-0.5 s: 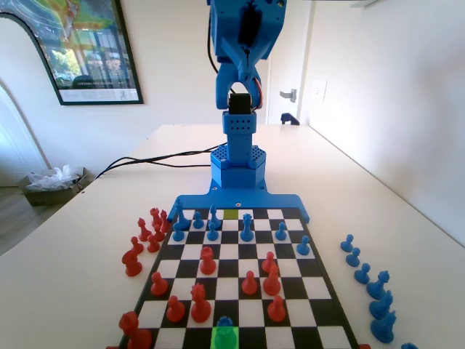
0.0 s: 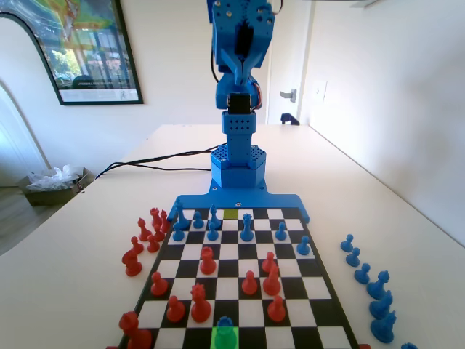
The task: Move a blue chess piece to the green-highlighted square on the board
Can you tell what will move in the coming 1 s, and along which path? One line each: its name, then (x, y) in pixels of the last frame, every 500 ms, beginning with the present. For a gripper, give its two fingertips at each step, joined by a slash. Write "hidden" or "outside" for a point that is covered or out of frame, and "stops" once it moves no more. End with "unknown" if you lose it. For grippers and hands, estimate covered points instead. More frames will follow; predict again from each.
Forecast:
gripper: (236, 107)/(236, 107) (236, 94)/(238, 94) (234, 95)/(239, 95)

